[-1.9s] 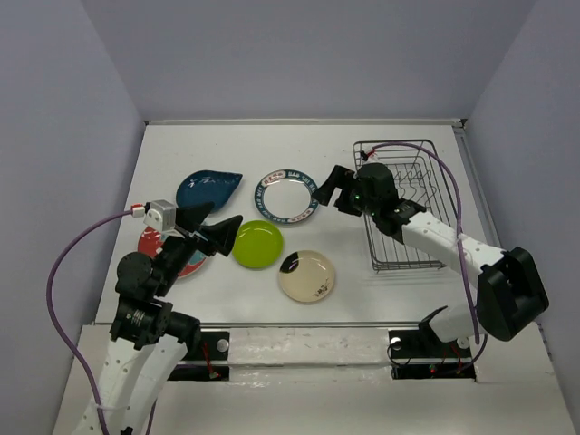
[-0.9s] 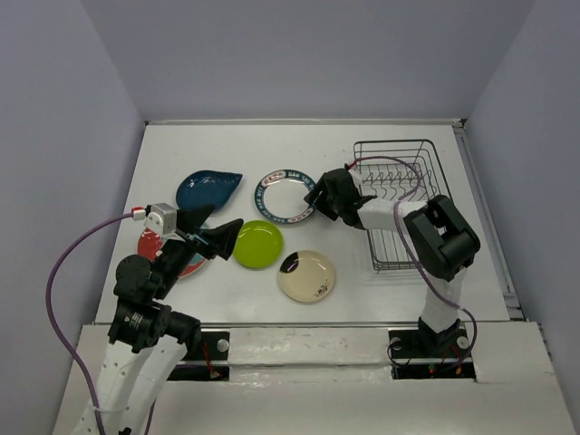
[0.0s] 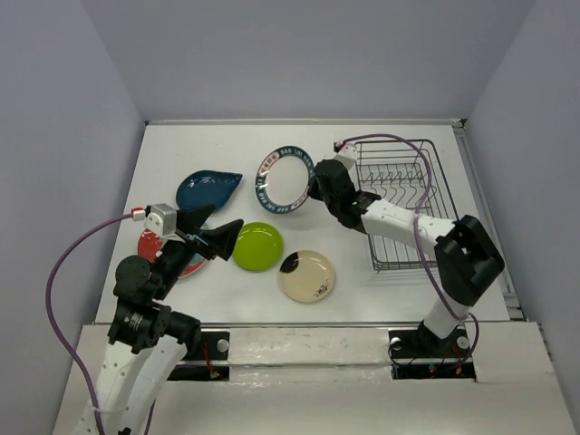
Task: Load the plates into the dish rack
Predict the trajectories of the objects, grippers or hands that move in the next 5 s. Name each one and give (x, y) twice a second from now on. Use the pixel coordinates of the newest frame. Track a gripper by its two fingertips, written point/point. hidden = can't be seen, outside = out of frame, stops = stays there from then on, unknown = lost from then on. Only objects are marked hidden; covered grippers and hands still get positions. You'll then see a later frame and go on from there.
white plate with teal lettered rim: (285, 179) hidden hidden hidden hidden (432, 176) (427, 175) hidden (430, 174) stops
lime green plate: (257, 246) (257, 246) (257, 246) (257, 246) (257, 246) (257, 246) (257, 246) (257, 246) (257, 246) (254, 247) (288, 189)
robot's left gripper: (215, 204)/(242, 218) (216, 207)/(242, 224) (218, 213)/(243, 233) (216, 216)/(240, 237) (216, 216)/(241, 237) (216, 216)/(241, 237) (216, 216)/(241, 237) (217, 211)/(243, 227) (210, 204)/(238, 213) stops
robot's right gripper: (313, 179)/(313, 179) (442, 134)/(443, 134) (466, 146)/(466, 146) (462, 161)/(462, 161) (460, 162)/(460, 162) (450, 168)/(451, 168) (435, 170)/(443, 169) (390, 147)/(405, 147) (284, 234)/(294, 231) (273, 241)/(275, 240) (295, 198)/(295, 198)

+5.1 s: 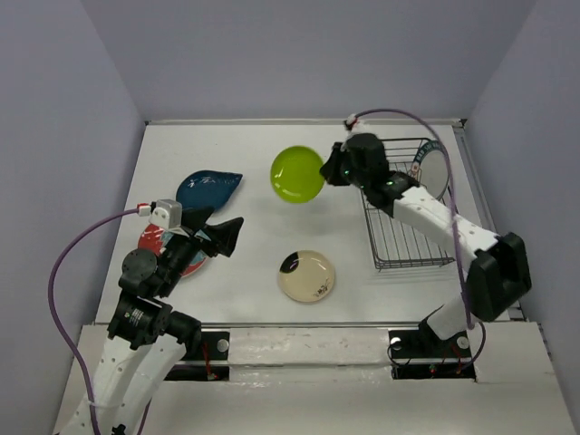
lime green plate: (297, 174) (418, 136) hidden (416, 178) stops
beige plate with dark patch: (306, 276) (306, 276) (306, 276) (306, 276) (306, 276) (306, 276) (307, 266) (309, 239) (310, 211) (347, 181) (389, 174)
robot's left gripper: (214, 207)/(242, 217) (220, 211)/(247, 225) (221, 212)/(247, 227) (221, 212)/(247, 227) (221, 210)/(248, 223) (222, 212)/(250, 221) (222, 211)/(249, 220) (220, 211)/(248, 221) (218, 212)/(245, 222) (218, 214)/(244, 227) (222, 217)/(247, 232)
robot's right gripper: (323, 169)/(323, 169) (444, 134)/(444, 134) (442, 151)/(442, 151) (437, 163)/(437, 163) (394, 165)/(408, 163) (300, 234)/(312, 221) (303, 259)/(313, 248) (306, 261)/(306, 261) (313, 220)/(313, 220) (420, 140)/(420, 140) (437, 155)/(437, 155)

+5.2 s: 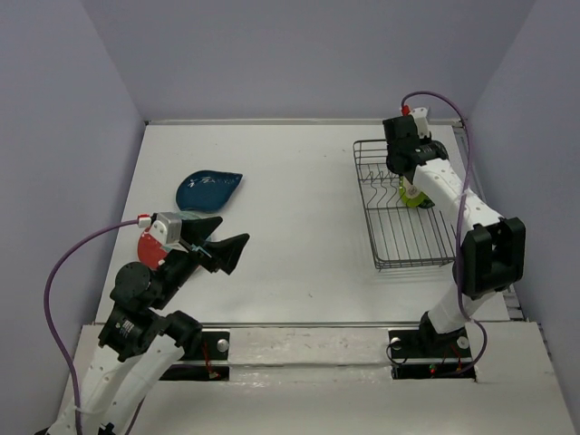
red and teal plate: (174, 245) (174, 245) (174, 245) (174, 245) (177, 248) (197, 244) (305, 183) (411, 133) (406, 156) (402, 170) (398, 175)
robot's left gripper: (222, 217)/(248, 233) (223, 216)/(249, 231) (213, 208)/(241, 219) (193, 204)/(223, 210) (194, 203)/(225, 210) (195, 203)/(225, 211) (195, 203)/(225, 211) (194, 203)/(224, 212) (194, 204)/(224, 212) (193, 202)/(223, 209) (200, 203)/(231, 202)
robot's right gripper: (433, 164)/(433, 164) (411, 171)/(429, 170) (288, 175)/(305, 173) (211, 244)/(224, 243) (200, 244)/(206, 246) (219, 249)/(219, 249) (332, 168)/(332, 168) (435, 124)/(435, 124) (430, 142)/(430, 142) (416, 165)/(416, 165) (397, 160)/(426, 164)

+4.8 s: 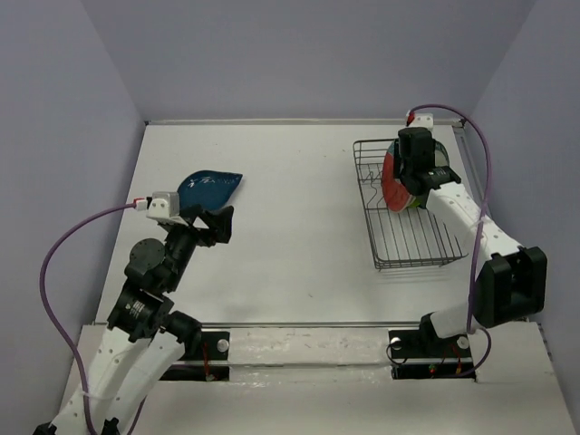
dark blue leaf-shaped plate: (208, 191) (208, 191) (208, 191) (212, 195) (225, 206) (233, 213) (233, 209) (236, 206) (238, 203) (244, 200) (316, 176)
robot's left gripper: (200, 204)/(231, 205) (196, 200)/(222, 194) (168, 207)/(181, 197) (178, 207)/(186, 201) (195, 205)/(195, 205) (209, 230)/(209, 230) (210, 229)/(210, 229) (212, 227)/(212, 226) (217, 225)/(217, 224) (221, 228)/(223, 222) (220, 197)/(239, 193)
robot's right gripper: (405, 165)/(422, 166) (388, 166)/(413, 170) (360, 191)/(377, 187) (347, 200)/(362, 194) (290, 220)/(308, 212) (259, 221)/(280, 224) (245, 233)/(262, 236) (252, 246)/(271, 244) (236, 220)/(255, 218) (248, 212)/(252, 212) (329, 180)/(335, 179)

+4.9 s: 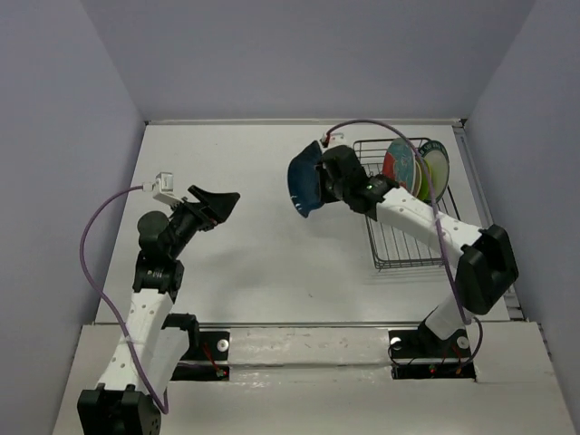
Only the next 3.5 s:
dark blue leaf-shaped plate: (306, 179) (357, 165) (383, 163) (383, 169) (377, 173) stops
robot's left gripper: (220, 200)/(237, 194) (237, 213)/(263, 220) (242, 218)/(267, 230) (243, 219)/(268, 232) (243, 219)/(268, 232) (243, 219)/(268, 231) (232, 216)/(260, 225) (220, 198)/(250, 205)
robot's right gripper: (316, 189)/(322, 188) (381, 150)/(388, 149) (396, 164)/(402, 163) (394, 173)/(400, 172) (384, 180)/(389, 179) (374, 177)/(396, 172) (372, 157)/(405, 154) (394, 201)/(420, 192)

